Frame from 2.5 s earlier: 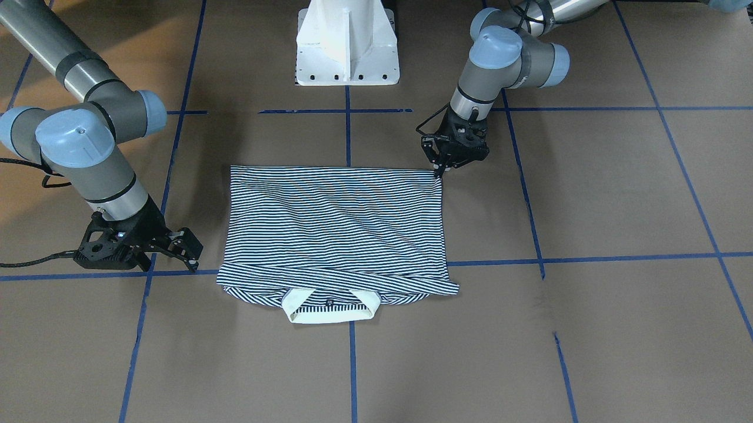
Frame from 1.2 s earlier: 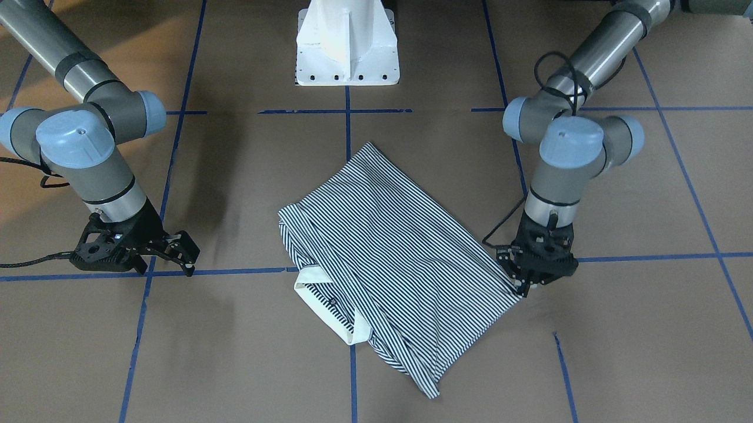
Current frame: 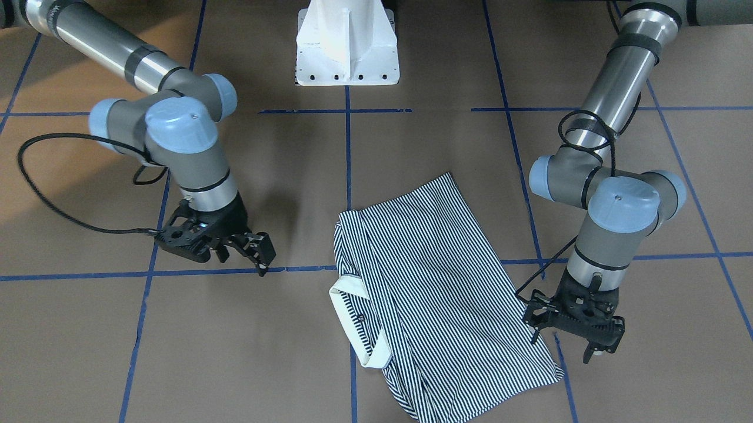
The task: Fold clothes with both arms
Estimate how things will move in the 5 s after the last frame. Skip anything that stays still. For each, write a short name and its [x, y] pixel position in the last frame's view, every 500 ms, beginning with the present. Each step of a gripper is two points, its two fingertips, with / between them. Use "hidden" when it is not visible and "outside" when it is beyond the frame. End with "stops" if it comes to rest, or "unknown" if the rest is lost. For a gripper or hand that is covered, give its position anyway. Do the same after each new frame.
striped shirt with white collar: [435, 307] [435, 307] [435, 307] [423, 302] [410, 297] [397, 293] [373, 278] [349, 263] stops
robot's left gripper: [582, 359]/[536, 342] [581, 351]/[531, 331] [578, 349]/[528, 329] [577, 349]/[527, 329] [574, 348]/[525, 328] [559, 341]/[511, 322] [551, 338]/[503, 319] [544, 333]/[497, 315] [541, 331]/[494, 313] stops
robot's right gripper: [264, 273]/[227, 260] [320, 291]/[296, 276] [340, 297]/[318, 282] [344, 295]/[328, 283] [341, 286]/[339, 285] [302, 259]/[300, 258] [272, 221]/[270, 220] [258, 217]/[257, 216] [262, 213]/[249, 207] [286, 181]/[249, 169] [306, 155]/[267, 149]

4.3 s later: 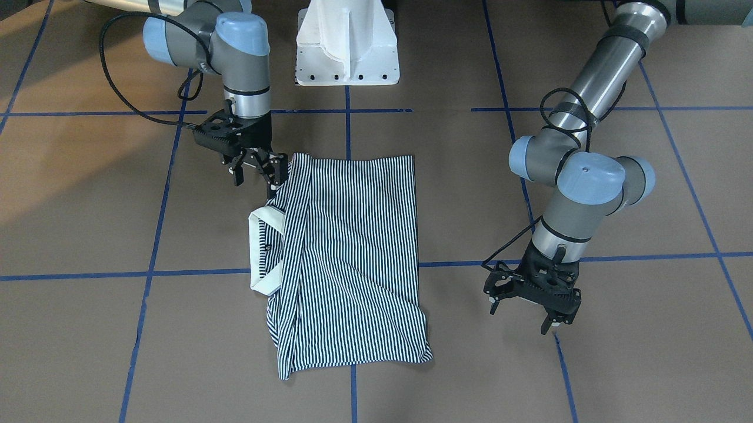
robot's right gripper: [270, 197]/[243, 186] [299, 164]/[261, 156] [312, 149]/[279, 147] [313, 151]/[288, 153] [310, 155]/[289, 158] [316, 155]/[297, 159] [316, 155]/[300, 159] [315, 155]/[301, 158] [312, 157]/[303, 159] [308, 158]/[307, 159] [300, 157]/[300, 157]

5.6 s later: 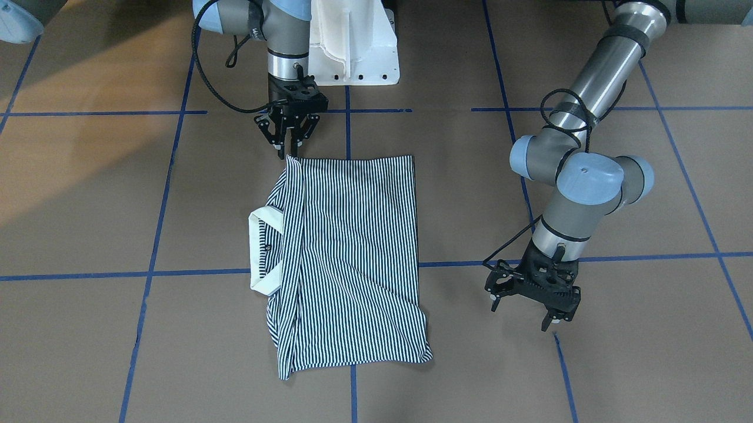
robot's right gripper: [293, 156]/[283, 158] [308, 153]/[277, 158] [305, 158]/[280, 162] [304, 162]/[290, 164] [299, 164]/[296, 164] [293, 163]/[293, 163] [267, 160]/[267, 160] [269, 151]/[253, 151] [282, 158]/[244, 158] [283, 182]/[260, 183] [297, 193]/[277, 194]

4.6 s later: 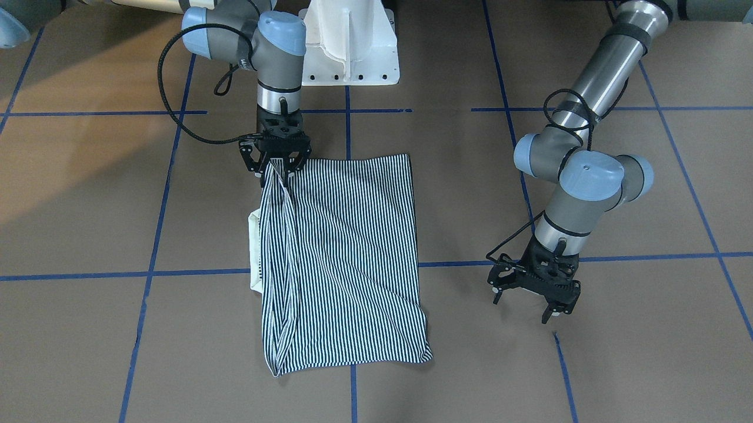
robot's left gripper: [541, 320]/[497, 302] [542, 320]/[497, 302] [541, 320]/[498, 302] [541, 320]/[497, 302] [540, 320]/[496, 302] [539, 320]/[495, 301] [532, 318]/[488, 298] [527, 315]/[482, 294] [522, 310]/[478, 290] [499, 292]/[456, 271] [449, 221]/[409, 204]
robot's right gripper: [285, 185]/[262, 185] [298, 194]/[278, 195] [287, 197]/[286, 197] [275, 195]/[275, 195] [265, 195]/[258, 195] [267, 205]/[228, 207] [283, 242]/[237, 242] [283, 257]/[238, 258] [251, 269]/[204, 270] [231, 253]/[181, 256] [214, 196]/[168, 201]

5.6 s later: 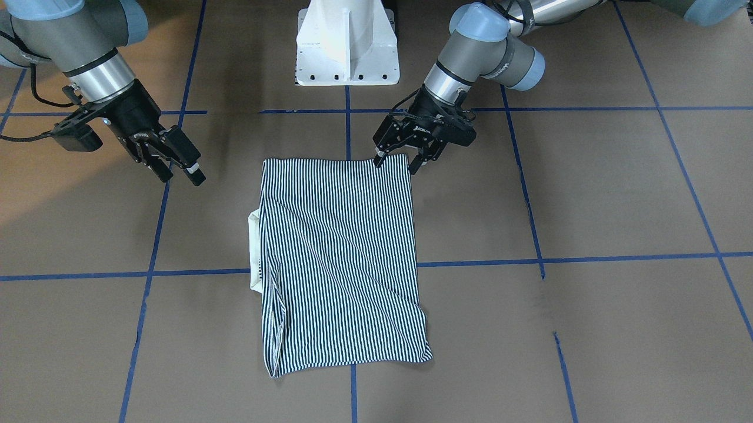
robot's left gripper: [410, 172]/[376, 165] [406, 168]/[386, 168] [409, 165]/[388, 166] [409, 164]/[388, 164] [405, 159]/[385, 159] [394, 160]/[393, 160] [393, 161]/[392, 161] [392, 163]/[391, 163] stops
robot's right gripper: [201, 183]/[171, 180] [202, 185]/[172, 182] [202, 186]/[172, 183] [200, 187]/[170, 183] [199, 187]/[169, 183] [198, 187]/[169, 182] [213, 184]/[188, 177] [240, 181]/[221, 170] [277, 176]/[256, 162] [292, 183]/[271, 169] [297, 177]/[277, 164]

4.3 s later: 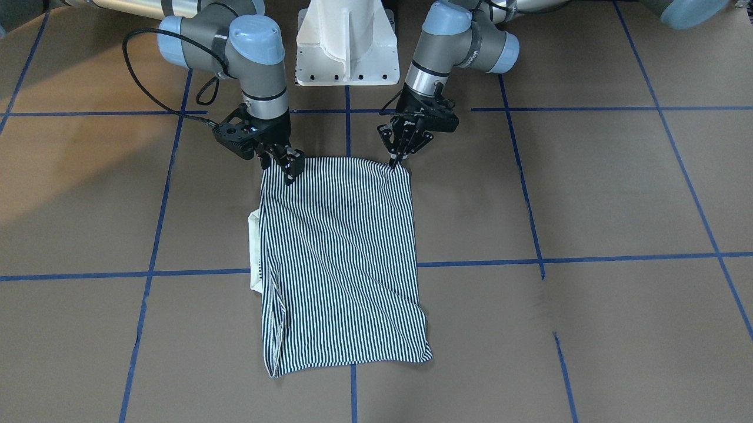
striped shirt with white collar: [340, 262] [340, 262] [340, 263] [340, 263] [340, 264] [341, 257] [342, 249] [344, 229] [345, 166] [346, 164] [345, 184]
robot's left gripper: [393, 168]/[392, 168] [392, 168]/[391, 168] [391, 168]/[391, 168] [391, 168]/[391, 168] [391, 168]/[391, 168] [391, 167]/[390, 167] [389, 162]/[388, 161] [389, 105]/[388, 105] [404, 52]/[403, 51] [399, 121]/[398, 121] [403, 177]/[402, 177]
robot's right gripper: [289, 182]/[268, 168] [295, 179]/[275, 166] [299, 175]/[279, 162] [304, 177]/[289, 167] [306, 177]/[293, 169] [298, 166]/[296, 164] [299, 164]/[297, 162] [309, 120]/[306, 119] [298, 67]/[296, 66] [302, 107]/[299, 106] [302, 163]/[299, 162]

